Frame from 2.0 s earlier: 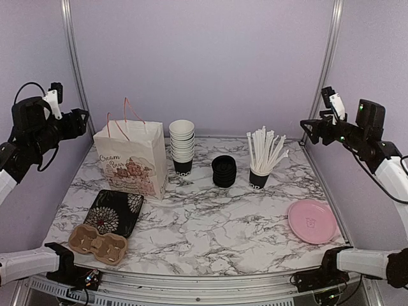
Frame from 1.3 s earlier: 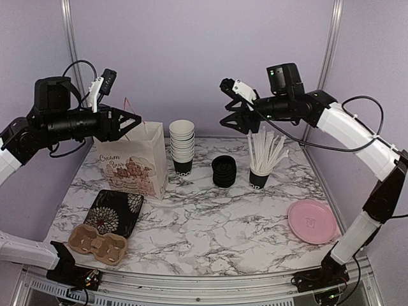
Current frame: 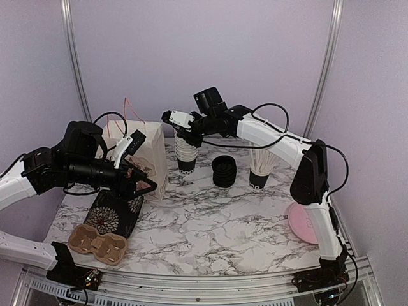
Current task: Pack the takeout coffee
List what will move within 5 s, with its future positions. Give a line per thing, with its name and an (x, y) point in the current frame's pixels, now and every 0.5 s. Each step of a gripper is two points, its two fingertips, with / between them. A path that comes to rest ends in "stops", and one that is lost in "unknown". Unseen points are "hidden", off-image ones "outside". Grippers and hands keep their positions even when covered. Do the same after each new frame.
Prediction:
black paper coffee cup: (185, 135) (186, 131) (187, 123) (188, 131) (190, 138) (183, 123) (198, 122) (208, 189) (207, 228) stops
stack of paper cups: (186, 149) (187, 144) (185, 138) (184, 158) (185, 160) (182, 157) stops
robot's left gripper: (146, 177)/(156, 187) (145, 179)/(155, 188) (150, 179)/(161, 188) (154, 158)/(171, 167) (155, 157)/(172, 166) (151, 159)/(169, 168) (143, 154)/(164, 164) (135, 143)/(159, 152) stops
robot's right gripper: (179, 137)/(180, 134) (180, 136)/(180, 136) (183, 121)/(183, 121) (184, 126)/(184, 126) (184, 137)/(184, 137) (178, 121)/(178, 121) (190, 117)/(191, 117) (212, 199)/(212, 199) (203, 235)/(203, 235) (203, 236)/(203, 235) (202, 231)/(198, 222)

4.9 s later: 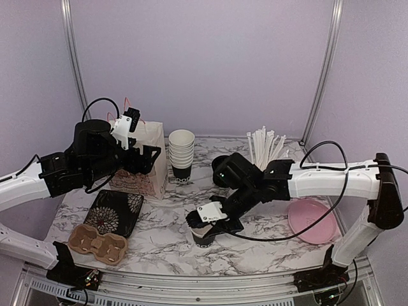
black plastic cup lid: (224, 164) (224, 164) (224, 164) (224, 164) (224, 164) (224, 164) (225, 165) (224, 164) (220, 158) (216, 152) (213, 147)
robot's left gripper: (136, 142)/(160, 151) (139, 146)/(162, 154) (139, 154)/(162, 164) (140, 155)/(163, 165) (142, 156)/(163, 166) (142, 157)/(163, 167) (142, 159)/(163, 169) (142, 159)/(163, 169) (149, 153)/(171, 165) (160, 142)/(179, 161) (176, 131)/(192, 162)
robot's right gripper: (204, 237)/(200, 228) (201, 172)/(202, 165) (213, 175)/(217, 166) (217, 169)/(221, 162) (220, 151)/(224, 145) (225, 155)/(229, 148) (229, 160)/(231, 157) (230, 159)/(231, 158) (227, 144)/(228, 142) (207, 140)/(207, 139) (208, 144)/(207, 143)

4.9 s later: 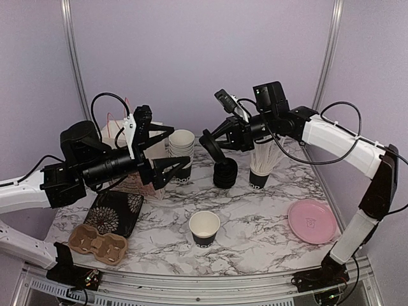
black plastic cup lid: (212, 147) (217, 144) (219, 144) (219, 145) (220, 146) (219, 146) (214, 147) (210, 154) (210, 193) (208, 213) (205, 216)
robot's left gripper: (173, 130)/(190, 159) (198, 141)/(220, 179) (195, 133)/(222, 165) (202, 138)/(226, 169) (206, 135)/(229, 162) (206, 136)/(227, 159) (206, 135)/(227, 157) (196, 140)/(215, 161) (205, 177)/(221, 196) (200, 202)/(214, 220) (196, 206)/(210, 222)
robot's right gripper: (207, 143)/(206, 142) (209, 142)/(208, 141) (209, 145)/(208, 144) (209, 144)/(208, 144) (209, 145)/(208, 145) (209, 145)/(208, 145) (210, 144)/(208, 144) (234, 143)/(230, 137) (242, 184)/(242, 175) (242, 197)/(242, 189) (239, 197)/(239, 190)

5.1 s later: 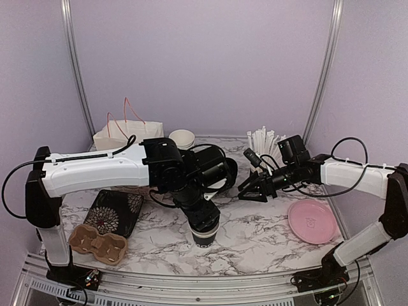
robot's left gripper: (196, 206)/(210, 223) (195, 208)/(209, 225) (197, 208)/(211, 224) (196, 208)/(210, 225) (198, 210)/(211, 226) (200, 207)/(216, 228) (183, 196)/(206, 216) (175, 212)/(194, 214) (189, 213)/(206, 213) (195, 216)/(209, 217) (196, 217)/(210, 217)
robot's right gripper: (239, 197)/(239, 190) (239, 197)/(239, 190) (239, 196)/(239, 189) (239, 196)/(239, 189) (239, 198)/(239, 191) (239, 198)/(239, 191) (239, 198)/(239, 194) (228, 224)/(228, 223) (224, 218)/(224, 219) stops

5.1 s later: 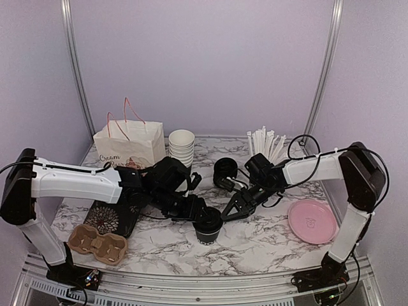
black paper coffee cup: (207, 227) (207, 227) (207, 227) (207, 227) (205, 227) (204, 228) (202, 229) (199, 228) (197, 227) stops
black plastic cup lid: (208, 219) (208, 219) (207, 219) (207, 219) (206, 219) (205, 220) (202, 221) (199, 220) (197, 219) stops
robot's left gripper: (196, 218)/(210, 218) (196, 218)/(211, 219) (196, 219)/(210, 219) (196, 220)/(209, 220) (194, 221)/(208, 221) (192, 220)/(208, 220) (180, 217)/(201, 219) (177, 215)/(197, 217) (179, 218)/(198, 220) (164, 210)/(178, 206) (177, 217)/(188, 214)
robot's right gripper: (221, 218)/(222, 220) (220, 219)/(221, 221) (219, 218)/(220, 219) (219, 220)/(220, 220) (217, 220)/(218, 220) (213, 213)/(215, 212) (222, 212)/(224, 209) (218, 233)/(218, 229) (217, 217)/(218, 214) (214, 221)/(216, 220) (213, 221)/(215, 222)

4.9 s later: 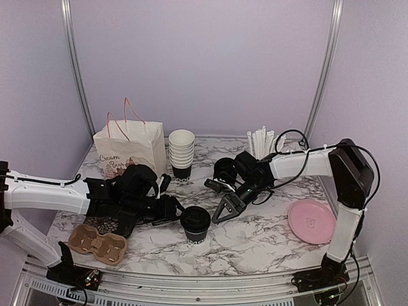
black paper coffee cup: (196, 226) (196, 226) (196, 226) (196, 225) (195, 224) (196, 224) (198, 228) (212, 227) (210, 227) stops
black plastic cup lid: (195, 219) (196, 219) (196, 217) (196, 217) (195, 216) (195, 217) (194, 222) (213, 220) (210, 219) (209, 219) (207, 217)
robot's left gripper: (176, 217)/(187, 214) (172, 209)/(185, 205) (175, 214)/(184, 211) (178, 214)/(185, 212) (182, 216)/(185, 214) (179, 216)/(184, 213) (166, 222)/(178, 219) (170, 216)/(184, 213) (182, 211)/(199, 210) (185, 215)/(197, 213) (183, 213)/(190, 211)
robot's right gripper: (213, 221)/(215, 222) (213, 222)/(214, 223) (211, 221)/(212, 222) (210, 222)/(211, 224) (209, 224)/(210, 225) (211, 215)/(213, 215) (215, 207)/(218, 205) (228, 198)/(231, 195) (228, 219)/(229, 214) (222, 214)/(224, 211) (227, 211)/(229, 208)

